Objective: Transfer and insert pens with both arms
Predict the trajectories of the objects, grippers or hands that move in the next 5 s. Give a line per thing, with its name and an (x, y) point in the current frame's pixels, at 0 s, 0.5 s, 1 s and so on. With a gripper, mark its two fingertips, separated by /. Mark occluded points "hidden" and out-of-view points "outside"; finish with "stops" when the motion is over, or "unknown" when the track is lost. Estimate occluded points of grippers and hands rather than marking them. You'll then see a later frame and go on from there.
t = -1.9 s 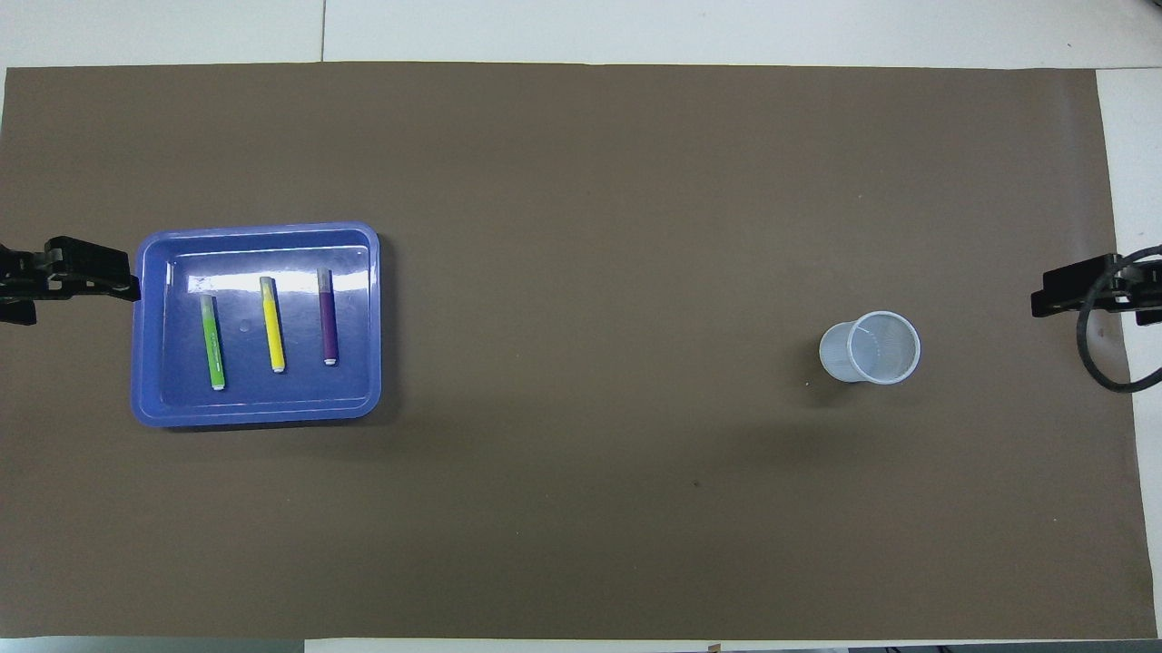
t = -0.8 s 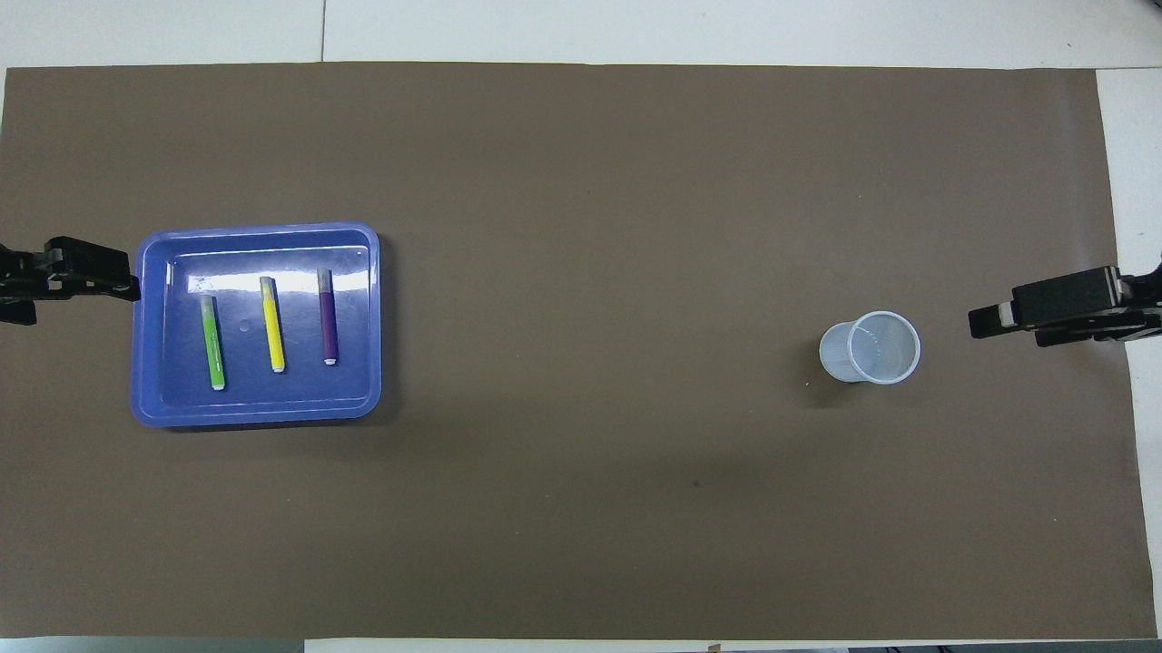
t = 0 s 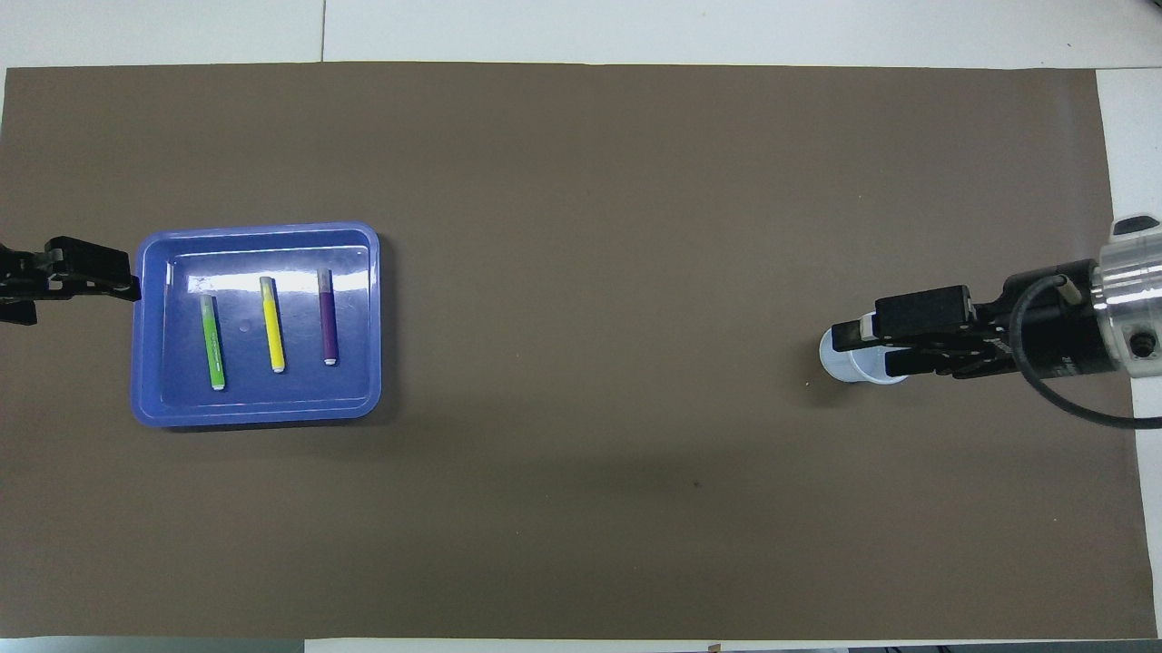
robot's left gripper: (134, 290)/(38, 312) (139, 291)/(42, 312) (141, 300)/(46, 322) (144, 320)/(61, 338) (201, 337)/(133, 352) (227, 336)/(170, 348) (236, 331)/(186, 342) (232, 325)/(193, 333) (219, 326)/(208, 327) (215, 321)/(203, 323) (207, 292)/(195, 296)
robot's right gripper: (882, 365)/(833, 341) (855, 344)/(813, 311) (778, 322)/(736, 286) (715, 318)/(669, 282) (684, 300)/(646, 254) (683, 298)/(645, 251) (685, 295)/(647, 247) (679, 296)/(641, 248) (670, 296)/(631, 248) stops

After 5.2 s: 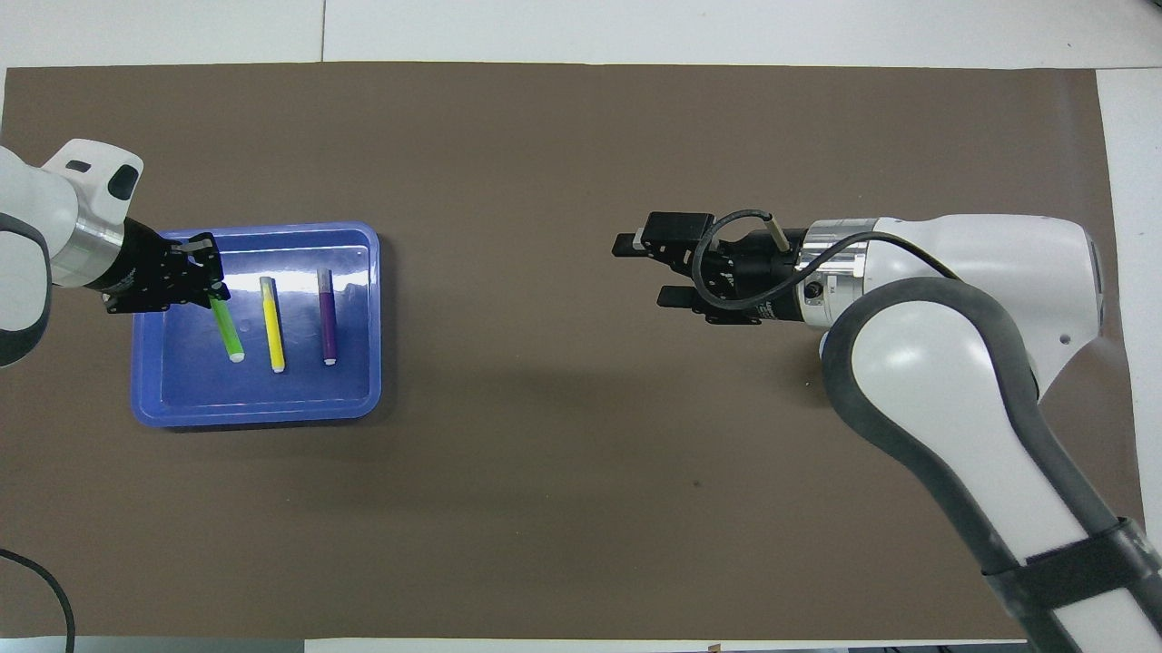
green pen: (221, 317) (333, 310) (419, 306) (456, 305) (481, 308) (484, 305) (480, 301) (513, 306) (675, 310) (872, 319) (913, 314)
robot's left gripper: (227, 294)/(215, 300) (336, 296)/(330, 308) (409, 297)/(407, 311) (442, 299)/(440, 313) (469, 304)/(468, 318) (469, 301)/(468, 315) (462, 295)/(462, 310) (466, 285)/(464, 324) (447, 256)/(440, 337) (378, 262)/(354, 337) (285, 272)/(237, 325)
robot's right gripper: (657, 296)/(616, 249) (605, 306)/(559, 261) (557, 324)/(505, 284) (547, 319)/(488, 286) (524, 309)/(475, 284) (518, 306)/(479, 287) (508, 299)/(496, 294) (508, 301)/(496, 296) (696, 298)/(682, 299) (911, 304)/(899, 310) (939, 290)/(926, 297)

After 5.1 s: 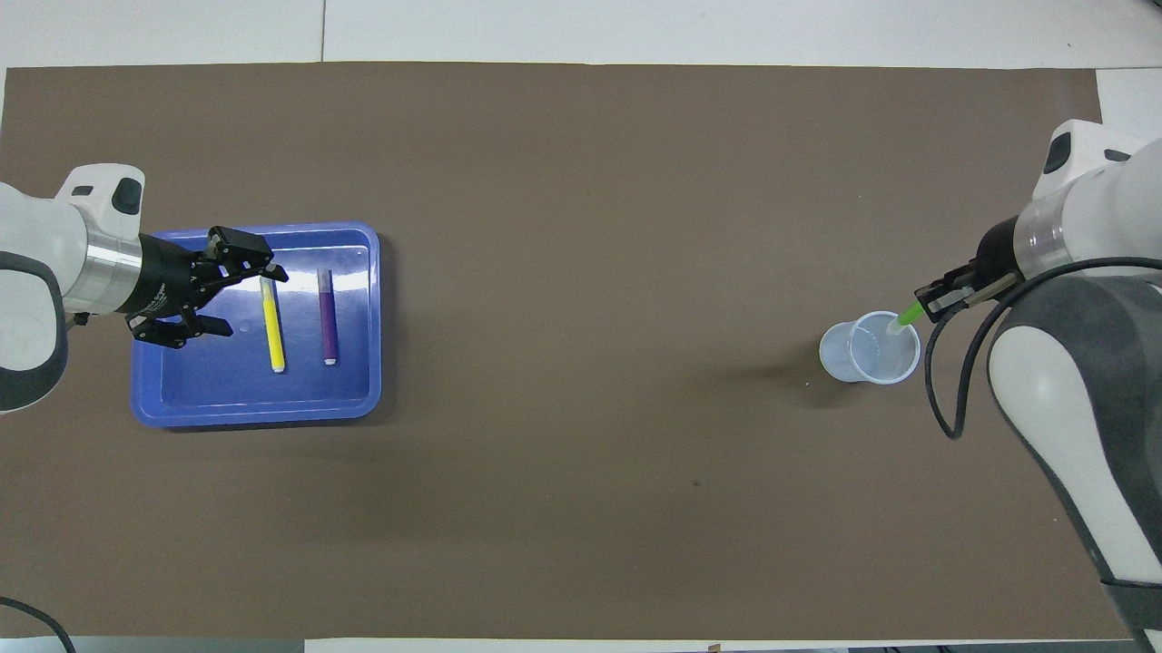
green pen: (913, 312) (886, 330) (868, 338) (866, 343) hidden hidden hidden hidden hidden (866, 343) (866, 343)
yellow pen: (272, 325) (272, 325) (272, 325) (272, 325) (272, 325) (269, 324) (267, 318) (278, 305) (373, 296) (443, 310) (465, 321)
robot's left gripper: (282, 278)/(230, 326) (278, 294)/(215, 320) (289, 303)/(229, 318) (297, 314)/(249, 325) (288, 313)/(258, 320) (276, 315)/(265, 317) (266, 310)/(255, 313) (280, 291)/(271, 298) (375, 283)/(368, 295) (445, 301)/(441, 315) (458, 315)/(454, 329)
robot's right gripper: (935, 292)/(922, 299) (914, 311)/(902, 317) (941, 298)/(889, 326) (827, 318)/(755, 324) (679, 348)/(606, 317) (639, 338)/(577, 291) (609, 351)/(546, 302) (594, 358)/(534, 306) (556, 347)/(499, 294) (550, 350)/(494, 301) (538, 349)/(485, 313)

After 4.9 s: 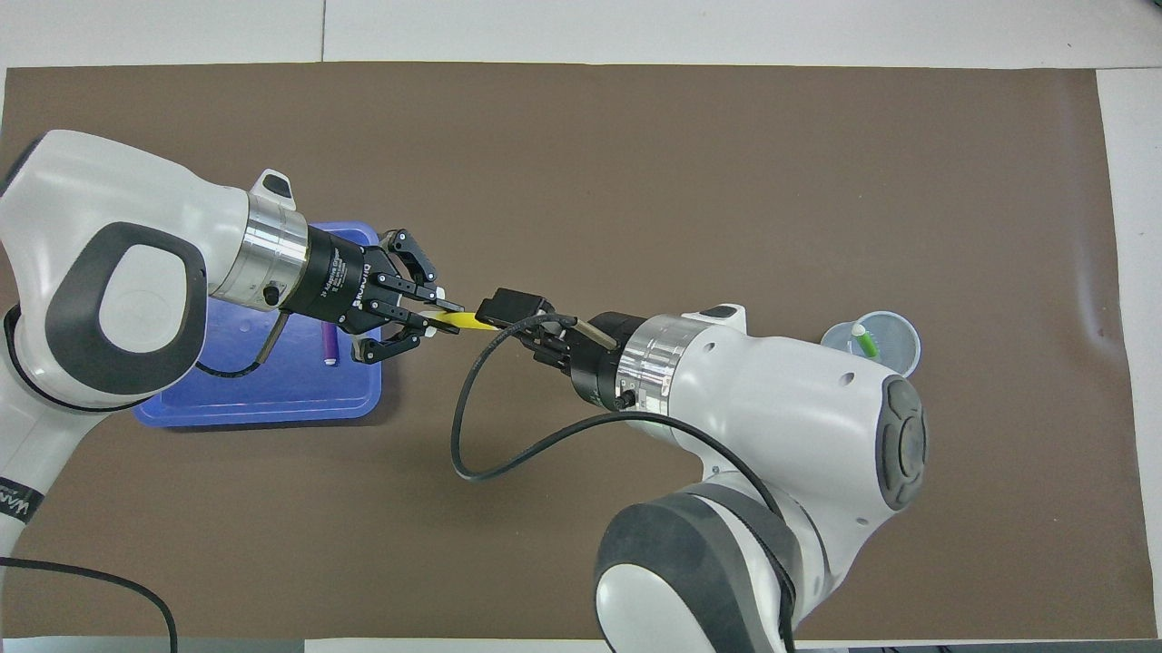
yellow pen: (465, 321) (470, 324) (472, 326) (476, 326) (476, 326) (476, 326) (476, 326) (481, 323) (617, 319) (803, 315) (903, 324)
robot's left gripper: (457, 314)/(453, 328) (466, 319)/(463, 333) (466, 320)/(463, 334) (469, 321)/(465, 335) (469, 321)/(466, 335) (469, 321)/(465, 335) (469, 321)/(465, 335) (471, 313)/(464, 341) (467, 282)/(448, 362) (461, 278)/(436, 356) (422, 283)/(382, 350)
robot's right gripper: (537, 349)/(484, 312) (532, 343)/(489, 315) (524, 344)/(486, 322) (518, 342)/(487, 325) (516, 341)/(489, 327) (515, 340)/(491, 327) (508, 336)/(497, 330) (510, 334)/(499, 328) (618, 309)/(605, 305) (872, 296)/(859, 300) (936, 316)/(924, 321)

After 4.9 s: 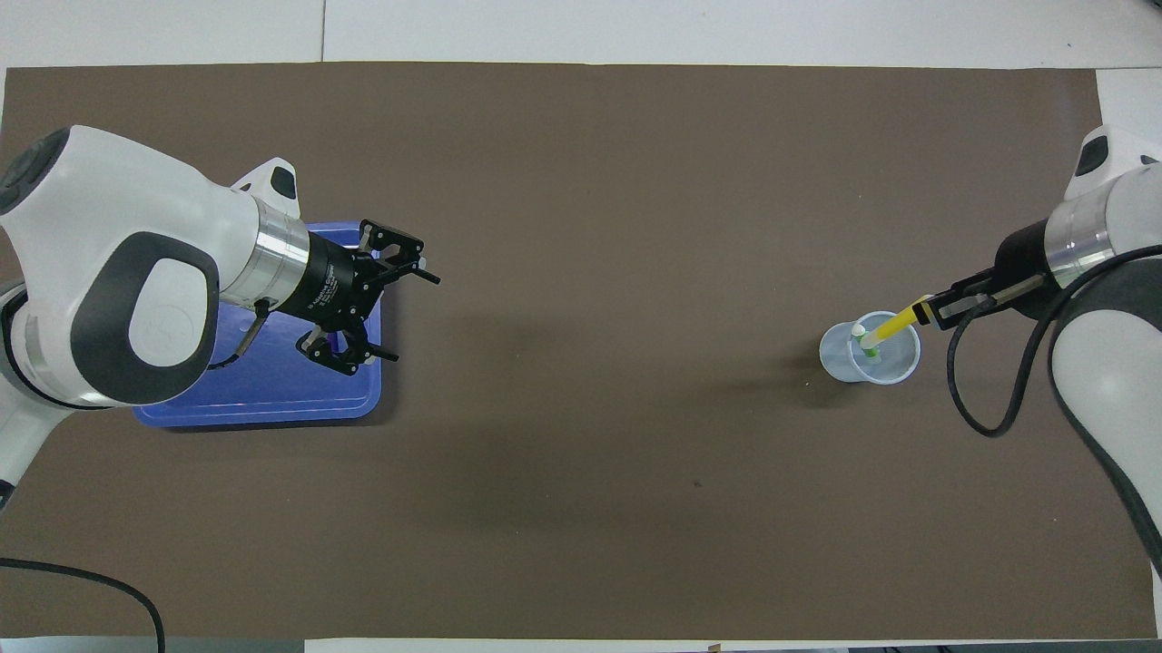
yellow pen: (901, 321) (909, 333) (901, 339) (894, 344) (893, 345) hidden hidden hidden hidden hidden hidden
purple pen: (327, 317) (327, 317) (327, 317) (327, 317) (327, 317) (327, 317) (327, 317) (319, 316) (313, 311) (297, 305) (322, 304)
robot's left gripper: (431, 283)/(394, 352) (374, 275)/(329, 336) (326, 287)/(274, 333) (322, 311)/(260, 331) (343, 319)/(292, 326) (339, 319)/(301, 323) (339, 321)/(301, 324) (324, 316)/(313, 317) (318, 312)/(307, 313) (301, 301)/(290, 303) (325, 291)/(315, 299)
robot's right gripper: (932, 309)/(920, 315) (937, 323)/(925, 329) (925, 331)/(912, 337) (954, 307)/(891, 337) (827, 319)/(764, 318) (703, 307)/(639, 279) (616, 331)/(557, 284) (581, 349)/(524, 297) (581, 349)/(525, 298) (582, 350)/(525, 299) (580, 337)/(526, 284)

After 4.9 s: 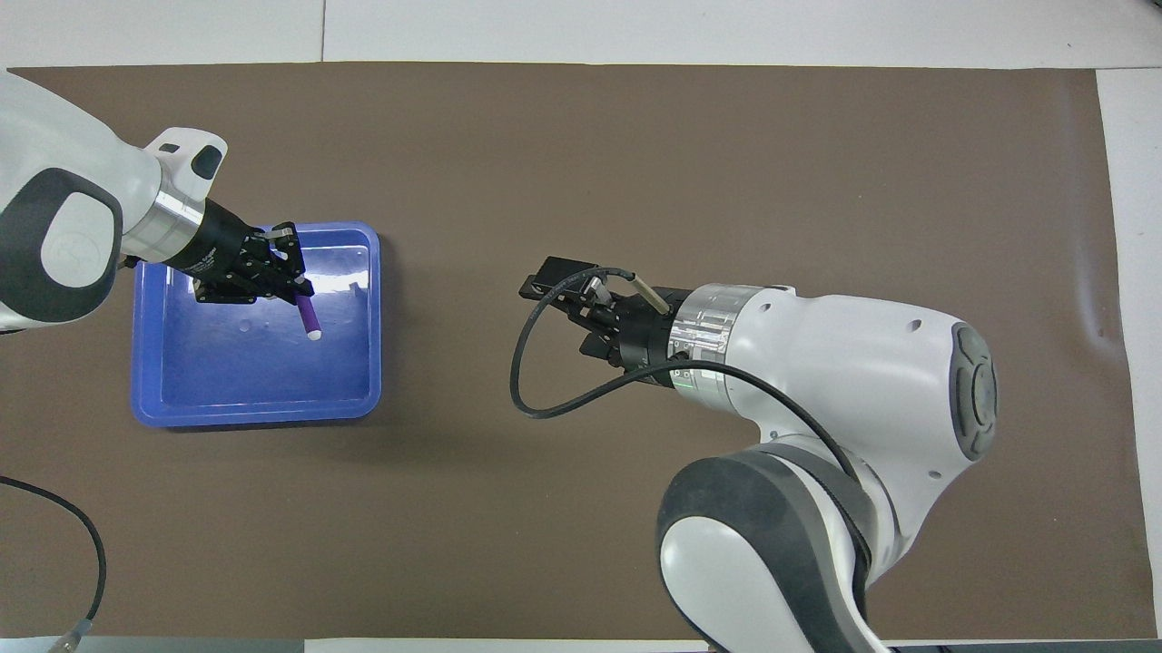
purple pen: (303, 303) (379, 309) (421, 310) (426, 307) (435, 310) (453, 318) (453, 317) (449, 314) (520, 332) (628, 356) (843, 368)
robot's left gripper: (311, 290)/(301, 297) (387, 301)/(380, 312) (426, 306)/(421, 319) (427, 301)/(423, 314) (433, 304)/(429, 317) (455, 316)/(451, 329) (452, 313)/(448, 326) (447, 308)/(443, 321) (453, 300)/(444, 328) (452, 269)/(428, 345) (452, 265)/(428, 341)
robot's right gripper: (583, 341)/(528, 288) (537, 347)/(488, 298) (523, 362)/(471, 317) (515, 369)/(465, 331) (501, 342)/(454, 305) (486, 325)/(446, 293) (483, 321)/(451, 296) (476, 314)/(466, 306) (477, 320)/(466, 312) (655, 342)/(643, 339) (862, 351)/(848, 356)

